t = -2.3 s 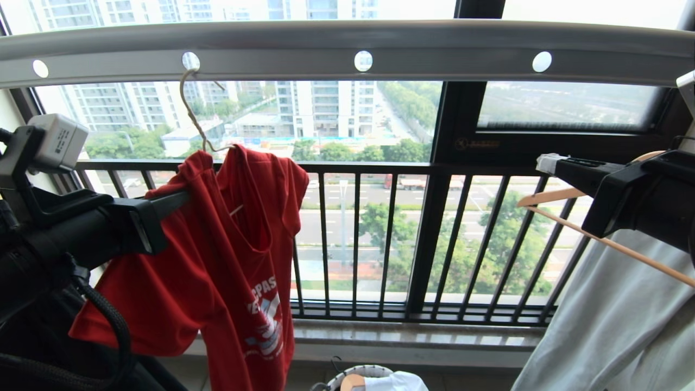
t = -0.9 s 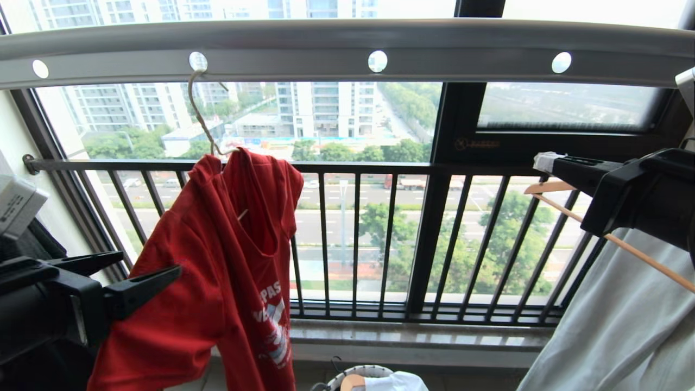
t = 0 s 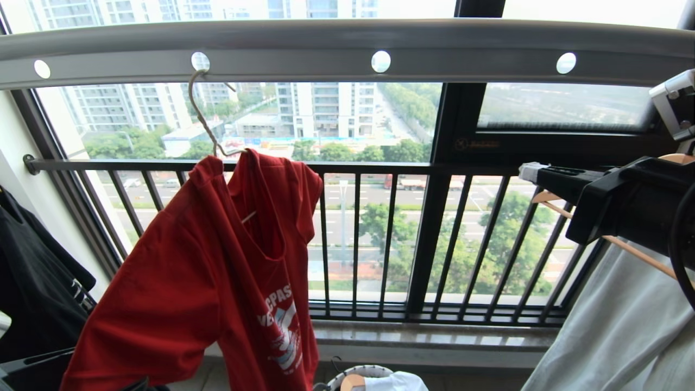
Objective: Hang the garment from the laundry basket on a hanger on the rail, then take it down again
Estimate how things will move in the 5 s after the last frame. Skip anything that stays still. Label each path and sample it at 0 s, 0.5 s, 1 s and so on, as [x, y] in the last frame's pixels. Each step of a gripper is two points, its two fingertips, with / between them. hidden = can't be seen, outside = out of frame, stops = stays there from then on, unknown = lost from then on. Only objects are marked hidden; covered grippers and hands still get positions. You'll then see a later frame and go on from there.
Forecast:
red printed T-shirt: [212, 285] [213, 279] [206, 282] [203, 287] [203, 291] [206, 291] [202, 292] [198, 292] [205, 290] [213, 289] [213, 290]
robot's left gripper: [98, 343]/[152, 374] [129, 335]/[132, 337] [123, 355]/[126, 357] outside outside outside outside outside outside outside [43, 325]/[45, 327]

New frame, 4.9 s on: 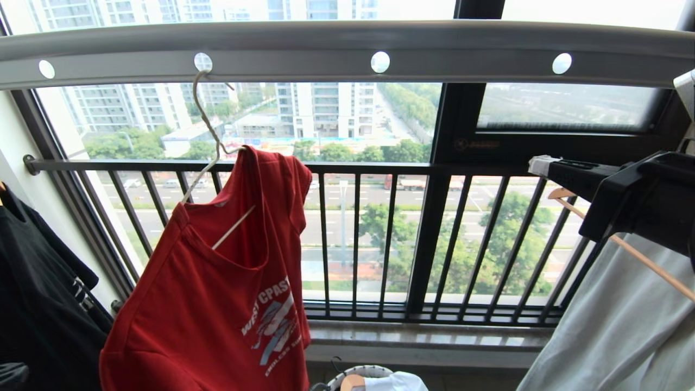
red printed T-shirt: [215, 289] [208, 293] [207, 291] [204, 291] [208, 293] [215, 295] [212, 295] [210, 295] [211, 297] [205, 296] [198, 295]
robot's left gripper: [28, 363]/[31, 365] [83, 248]/[111, 264] [137, 214]/[188, 238] [173, 224]/[212, 241] [196, 239]/[200, 241] [191, 239]/[196, 241] [183, 236]/[188, 238] [183, 235]/[188, 237] [184, 244]/[188, 246] [182, 245]/[186, 247] [177, 242]/[181, 244]
robot's right gripper: [534, 168]/[535, 168] [526, 174]/[527, 174] [514, 182]/[515, 181] [507, 186]/[508, 186] [502, 190]/[502, 190] [466, 207]/[467, 207] [413, 226]/[414, 226] [349, 189]/[374, 180] [284, 180]/[330, 167] [252, 204]/[306, 185] [238, 193]/[297, 175]

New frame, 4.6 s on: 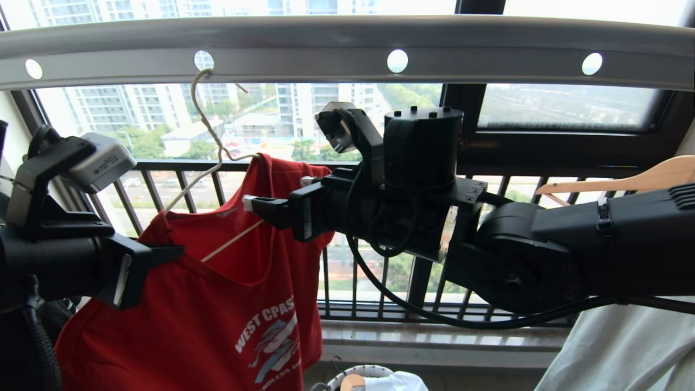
robot's right gripper: [249, 204]/[305, 184] [236, 193]/[296, 176] [239, 202]/[297, 184] [241, 200]/[290, 185] [261, 191]/[262, 191] [278, 190]/[279, 189] [302, 174]/[303, 174] [315, 175]/[317, 174] [316, 169]/[317, 169] [300, 179]/[325, 174] [299, 197]/[335, 187]

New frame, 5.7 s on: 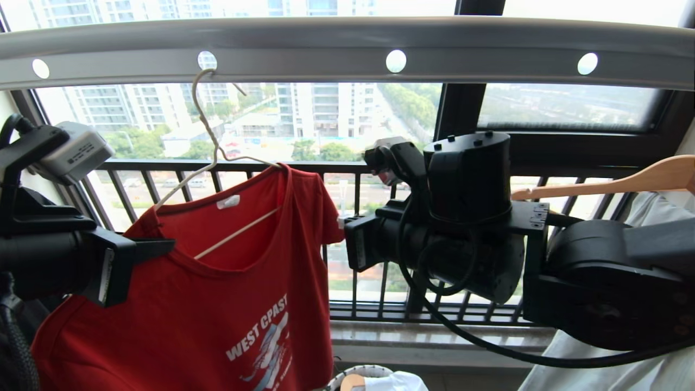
red printed T-shirt: [200, 298] [211, 290] [208, 281] [209, 284] [210, 287] [212, 291] [208, 290] [205, 289] [208, 285] [192, 291] [195, 293]
robot's left gripper: [173, 238]/[177, 240] [155, 230]/[192, 244] [111, 213]/[174, 232] [74, 203]/[125, 216] [63, 221]/[66, 222] [10, 235]/[14, 236] outside outside outside outside outside
robot's right gripper: [343, 223]/[345, 223] [352, 231]/[353, 231] [354, 230]/[355, 230] [358, 233]/[359, 233] [360, 233]/[361, 232] [372, 231]/[373, 231] [418, 219]/[419, 218] [509, 177]/[510, 177] [638, 139]/[639, 139] outside outside

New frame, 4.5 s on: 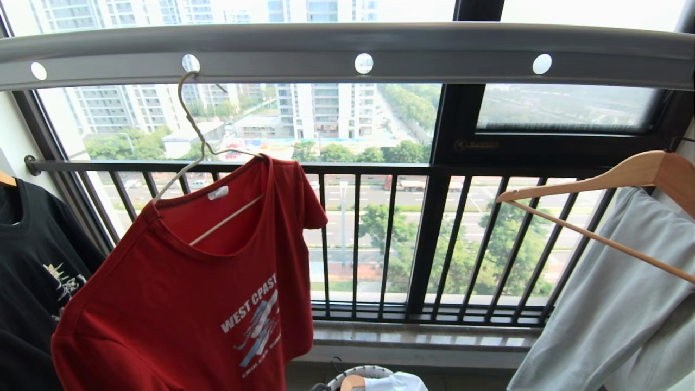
red printed T-shirt: [192, 291] [195, 293] [204, 292] [211, 291] [202, 289] [201, 290] [200, 290] [201, 291] [208, 290] stops
thin wire hanger: [198, 179] [201, 182] [207, 182] [213, 182] [206, 179] [205, 181] [203, 182] [203, 183] [209, 183] stops

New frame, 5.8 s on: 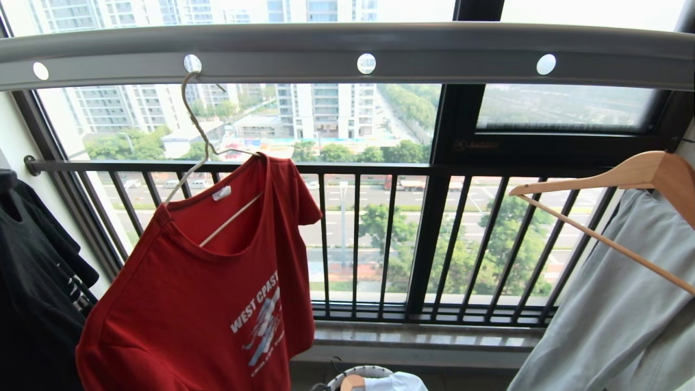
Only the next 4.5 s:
red printed T-shirt: [203, 288] [200, 291] [209, 291] [211, 289] [211, 287] [199, 286] [184, 285] [171, 287] [174, 293] [189, 285]
thin wire hanger: [205, 180] [204, 183] [210, 182] [212, 181] [213, 179] [205, 176] [193, 172] [182, 173] [181, 183] [190, 172]
robot's left gripper: [21, 174]/[24, 174] [128, 149]/[163, 158] [165, 148]/[216, 160] [194, 144]/[248, 156] [216, 165]/[241, 171] [227, 152]/[231, 152] [213, 144]/[217, 145] [200, 144]/[204, 145] [198, 159]/[202, 160] [197, 148]/[201, 149]

